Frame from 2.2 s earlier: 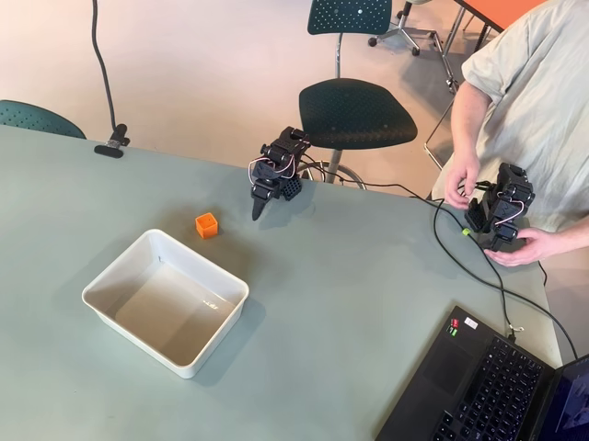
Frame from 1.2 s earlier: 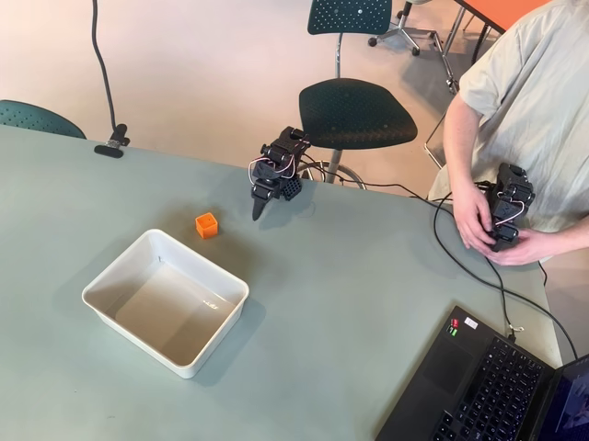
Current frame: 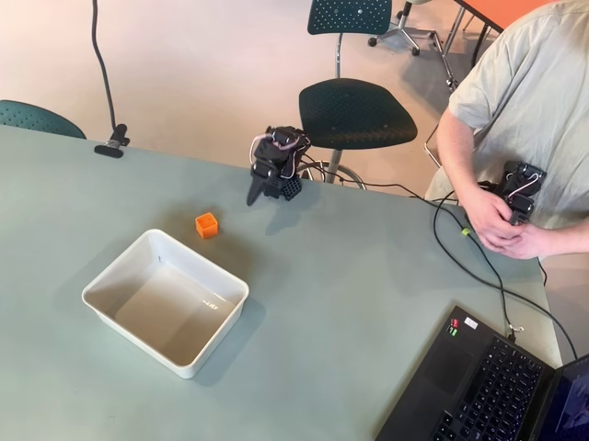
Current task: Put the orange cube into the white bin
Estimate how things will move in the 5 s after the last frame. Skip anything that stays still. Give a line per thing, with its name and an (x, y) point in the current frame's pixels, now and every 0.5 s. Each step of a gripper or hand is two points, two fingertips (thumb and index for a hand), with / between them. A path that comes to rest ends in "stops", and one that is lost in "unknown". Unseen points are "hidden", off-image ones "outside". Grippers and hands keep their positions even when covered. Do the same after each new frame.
orange cube: (206, 225) (206, 225) (206, 225) (206, 225) (206, 225) (207, 225) (209, 226) (212, 225) (206, 221) (186, 210) (175, 219)
black teleoperation leader arm: (508, 200) (505, 200) (501, 202) (491, 212) (485, 219) (483, 220) (484, 219) (484, 218) (483, 214) (480, 203) (490, 213)
black robot gripper: (248, 205)/(250, 205) (228, 204)/(237, 202) (206, 207)/(226, 201) (188, 222)/(226, 211) (183, 231)/(226, 218) (185, 233)/(225, 220) (192, 230)/(223, 219) (200, 228)/(223, 219) (194, 223)/(215, 215) (174, 212)/(197, 206) (160, 219)/(182, 219)
hand on the left: (510, 218)/(522, 232) (485, 228)/(500, 241) (462, 241)/(478, 250) (447, 256)/(459, 266) (438, 262)/(448, 275) (434, 263)/(445, 275) (436, 261)/(447, 274) (438, 260)/(449, 273) (435, 252)/(446, 265) (429, 234)/(440, 251) (453, 249)/(466, 270)
hand on the right: (511, 229)/(488, 245) (503, 227)/(484, 244) (495, 227)/(479, 245) (485, 238)/(470, 255) (478, 245)/(462, 262) (474, 247)/(458, 264) (473, 246)/(455, 265) (472, 246)/(452, 268) (468, 242)/(446, 262) (458, 231)/(433, 249) (477, 252)/(449, 271)

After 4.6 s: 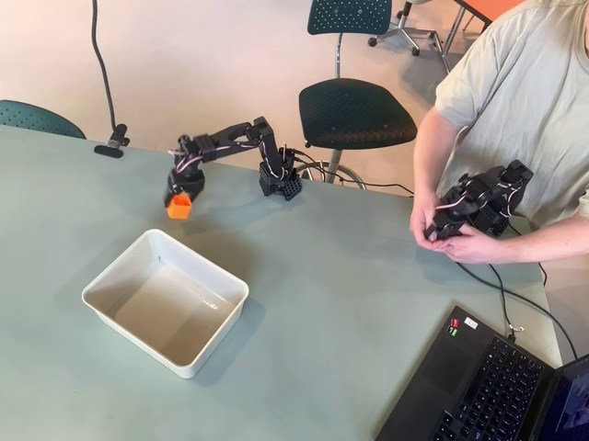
orange cube: (179, 206) (174, 223) (169, 245) (164, 288) (153, 319) (147, 328) stops
black teleoperation leader arm: (481, 201) (492, 216) (499, 232) (499, 239) (509, 216) (522, 187) (516, 189) (506, 201) (503, 205) stops
black robot gripper: (167, 207)/(190, 201) (159, 223)/(180, 223) (152, 244)/(171, 249) (147, 262)/(167, 266) (156, 239)/(177, 244) (193, 186)/(212, 194) (225, 181)/(241, 187) (236, 207)/(249, 211) (241, 218)/(251, 220) (245, 220)/(252, 220) (250, 219)/(253, 219)
hand on the left: (430, 231)/(440, 248) (459, 254)/(472, 275) (480, 279)/(496, 303) (477, 290)/(496, 313) (498, 248)/(516, 272) (526, 195)/(545, 217) (520, 202)/(543, 221) (506, 229)/(525, 242) (499, 237)/(514, 251) (496, 241)/(512, 260) (494, 241)/(510, 266)
hand on the right: (460, 229)/(434, 245) (481, 257)/(453, 277) (495, 286)/(467, 309) (492, 297)/(465, 319) (513, 261)/(487, 282) (536, 216)/(511, 233) (532, 219)/(506, 237) (521, 232)/(495, 256) (516, 232)/(492, 256) stops

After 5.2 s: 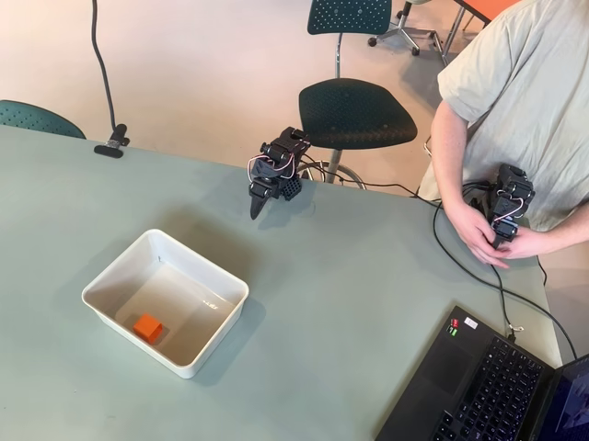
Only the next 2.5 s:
hand on the left: (493, 241)/(508, 266) (450, 202)/(456, 215) (429, 192)/(428, 202) (408, 181)/(399, 188) (399, 147)/(392, 154) (409, 151)/(401, 159)
hand on the right: (514, 233)/(491, 253) (522, 248)/(510, 259) (523, 234)/(515, 244) (525, 220)/(520, 229) outside outside

